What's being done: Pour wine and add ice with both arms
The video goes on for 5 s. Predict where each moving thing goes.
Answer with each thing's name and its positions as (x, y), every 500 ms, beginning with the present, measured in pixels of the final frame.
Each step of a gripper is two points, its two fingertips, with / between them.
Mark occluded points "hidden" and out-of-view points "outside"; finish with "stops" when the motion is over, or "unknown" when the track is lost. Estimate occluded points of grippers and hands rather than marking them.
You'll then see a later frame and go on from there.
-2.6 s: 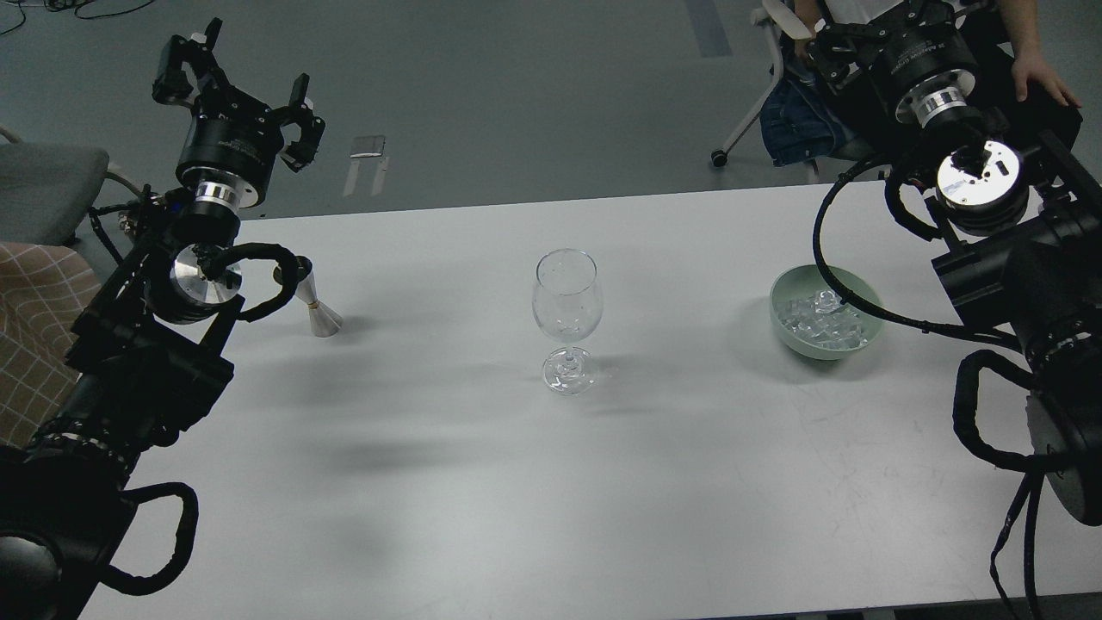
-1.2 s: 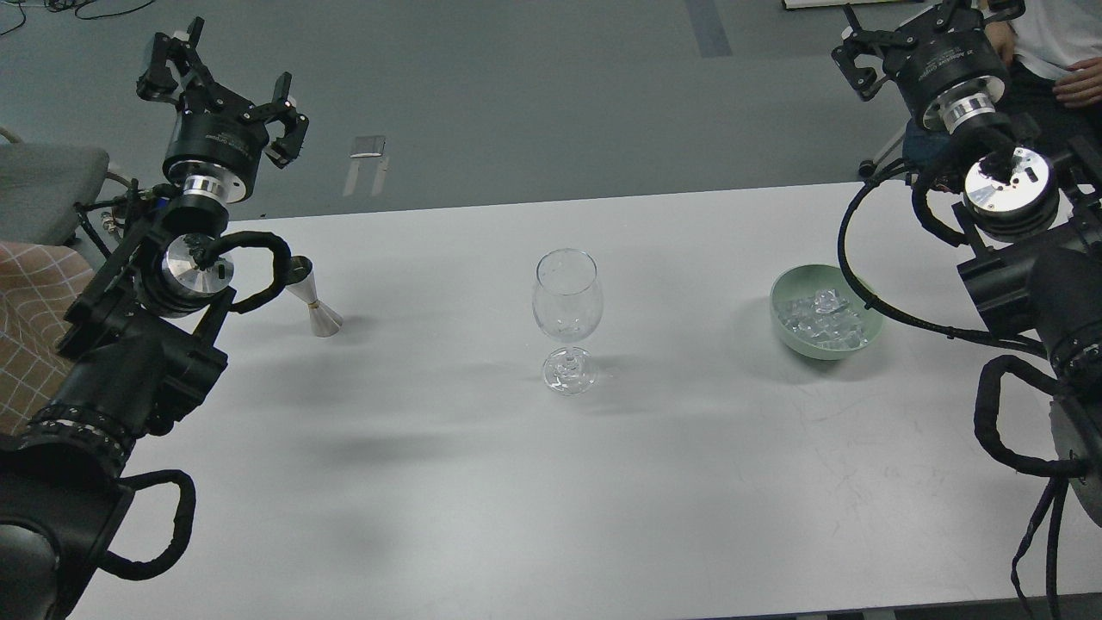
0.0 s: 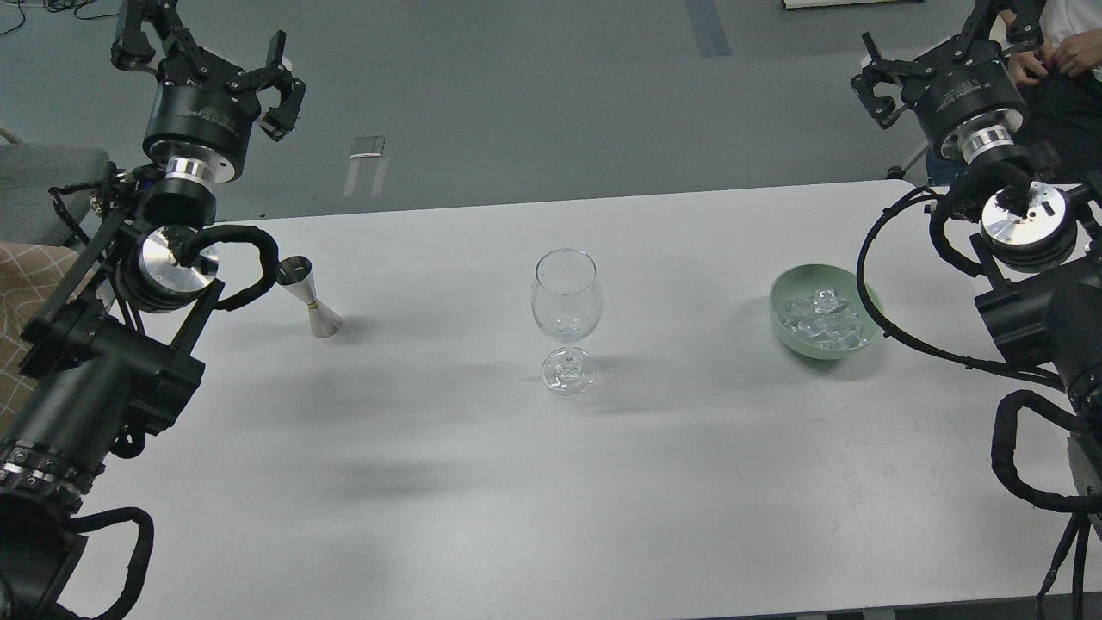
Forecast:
robot's left gripper: outside/(271, 38) (85, 97)/(195, 134) (160, 281)/(255, 298) (242, 325)/(322, 339) (254, 344)/(311, 348) (276, 330)/(306, 333) (281, 316)/(317, 319) (289, 309)/(326, 313) (293, 301)/(330, 305) (270, 294)/(309, 298) (265, 291)/(304, 295)
robot's right gripper: outside/(868, 40) outside/(876, 48) (962, 1)/(874, 57) (964, 20)/(878, 74) (965, 32)/(880, 85) (967, 35)/(882, 88) (966, 44)/(882, 96) (979, 46)/(894, 98) stops

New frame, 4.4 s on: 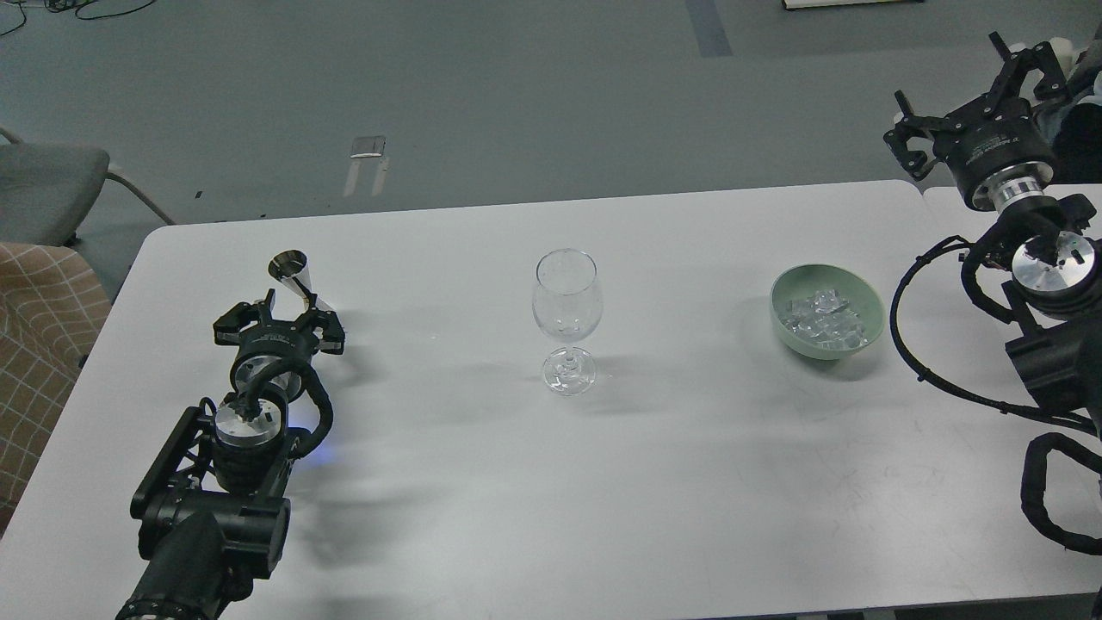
metal jigger: (305, 293) (298, 291) (298, 291) (296, 289) (296, 289) (296, 287) (296, 286) (295, 280) (293, 266) (294, 233) (290, 199)
robot's left gripper: (273, 295)/(312, 300) (265, 291)/(303, 295) (269, 291)/(308, 295) (271, 283)/(309, 286) (272, 280)/(310, 284) (276, 271)/(309, 275) (279, 272)/(309, 275) (281, 265)/(310, 268) (282, 254)/(306, 257) (283, 225)/(307, 228) (282, 195)/(303, 197)
robot's right gripper: (987, 45)/(901, 97) (986, 49)/(900, 101) (988, 52)/(903, 104) (987, 53)/(902, 105) (983, 55)/(899, 108) (988, 55)/(904, 108) (987, 56)/(903, 109) (1000, 57)/(915, 110) stops

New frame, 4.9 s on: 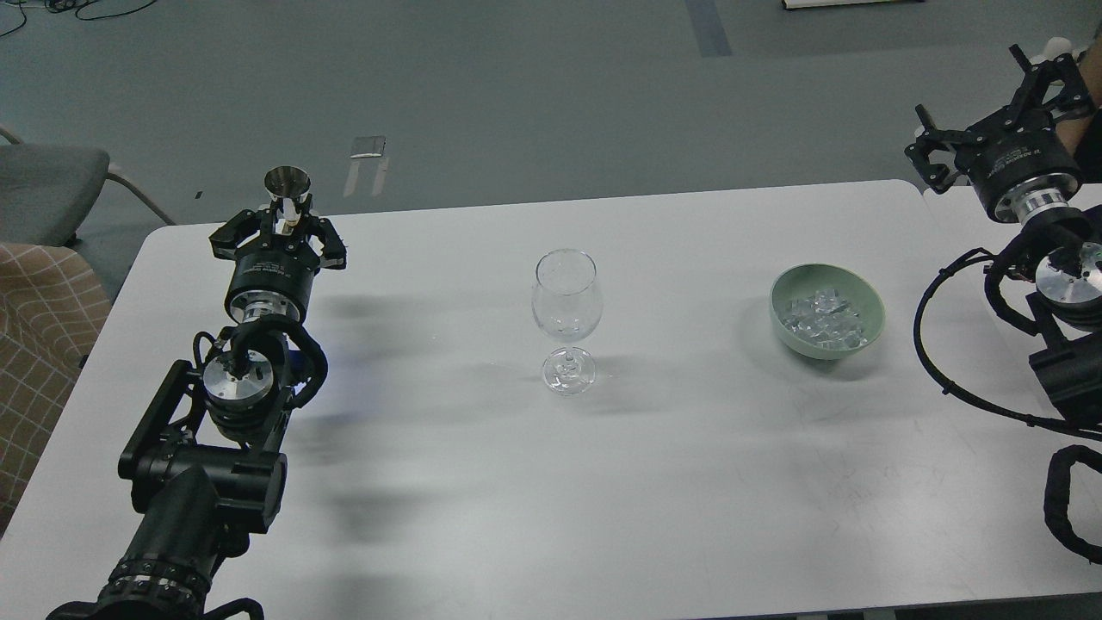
metal jigger: (289, 201) (293, 188) (300, 184) (318, 177) (316, 171) (349, 181) (405, 206) (437, 222) (460, 227) (476, 231) (481, 236)
robot's left gripper: (282, 197)/(304, 200) (290, 186)/(307, 188) (298, 189)/(313, 191) (320, 187)/(332, 189) (326, 182)/(326, 182) (359, 187)/(359, 187) (414, 212)/(414, 212) (446, 226)/(446, 226) (466, 230)/(466, 230) (484, 233)/(484, 233) (487, 235)/(487, 235)
robot's right gripper: (1007, 57)/(922, 110) (1015, 59)/(929, 113) (1025, 67)/(938, 121) (1044, 95)/(957, 147) (1045, 99)/(958, 150) (1045, 106)/(959, 157) stops

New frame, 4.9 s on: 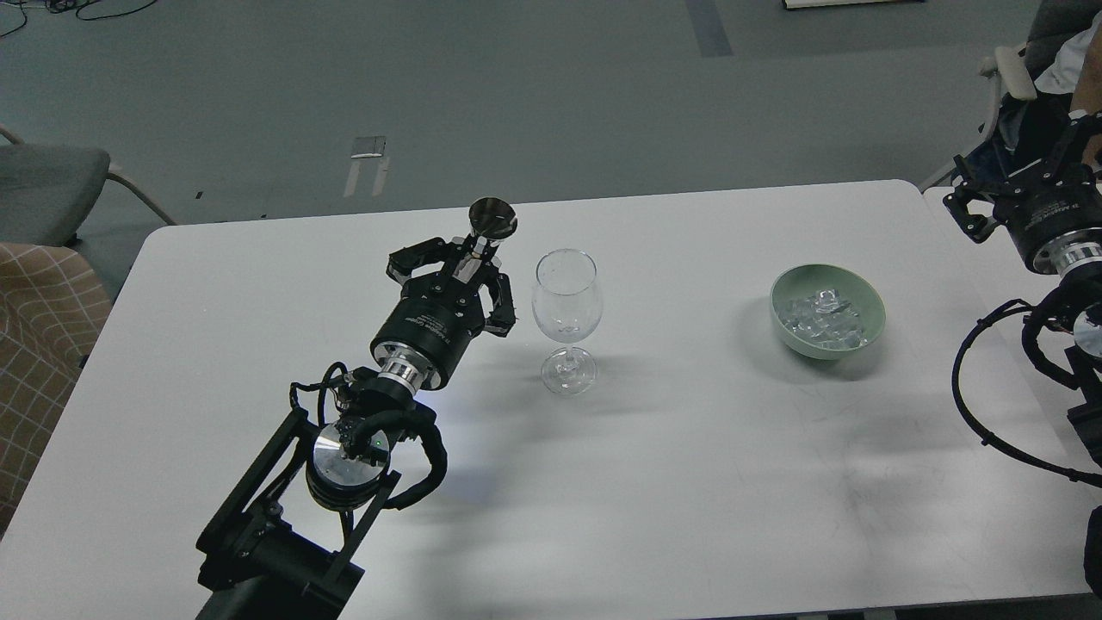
metal jigger: (480, 236) (486, 238) (492, 241) (503, 243) (510, 242) (516, 242) (519, 237) (520, 228) (522, 224) (525, 217) (525, 213)
robot's left gripper: (486, 235)/(486, 235) (488, 236)/(488, 236) (495, 238)/(495, 238) (504, 240)/(504, 240) (513, 235)/(513, 235) (516, 239)/(516, 239) (517, 232)/(517, 232) (517, 220)/(517, 220) (517, 216)/(518, 216) stops

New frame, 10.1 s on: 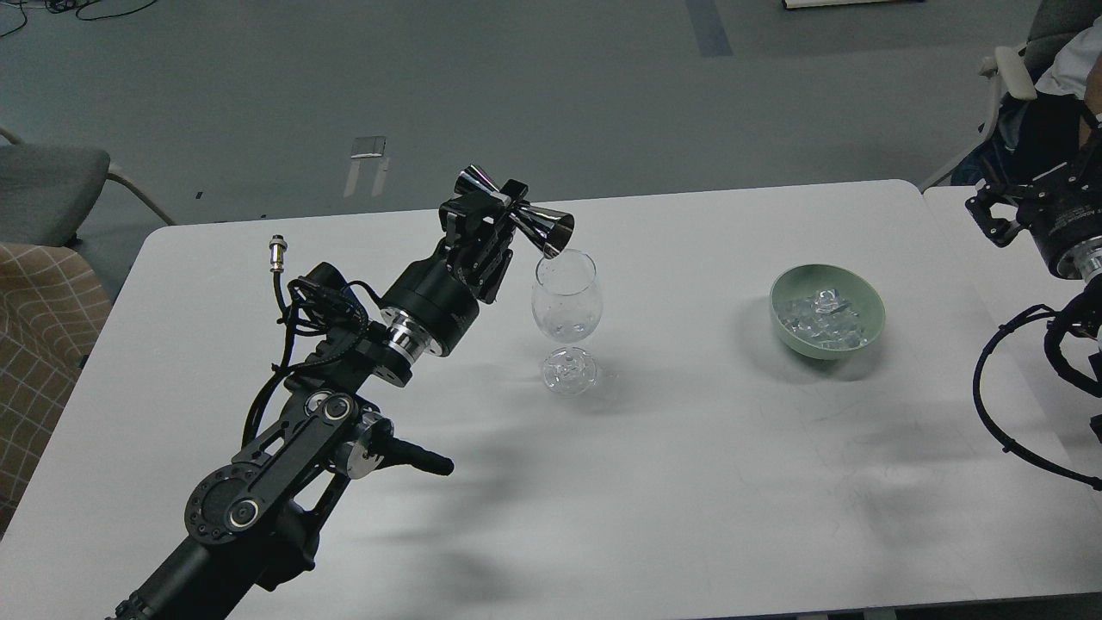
metal jigger: (517, 210) (520, 214) (532, 195) (525, 195) (519, 195) (497, 187) (418, 166) (338, 166) (280, 207) (291, 243) (308, 267)
robot's left gripper: (521, 192)/(521, 193) (526, 195)/(526, 196) (540, 177)/(540, 178) (525, 180)/(525, 181) (526, 177)/(526, 178) (519, 172)/(519, 172) (441, 132)/(442, 133) (338, 146)/(342, 148) (272, 208)/(276, 209) (293, 249)/(298, 250) (300, 267)/(318, 270)

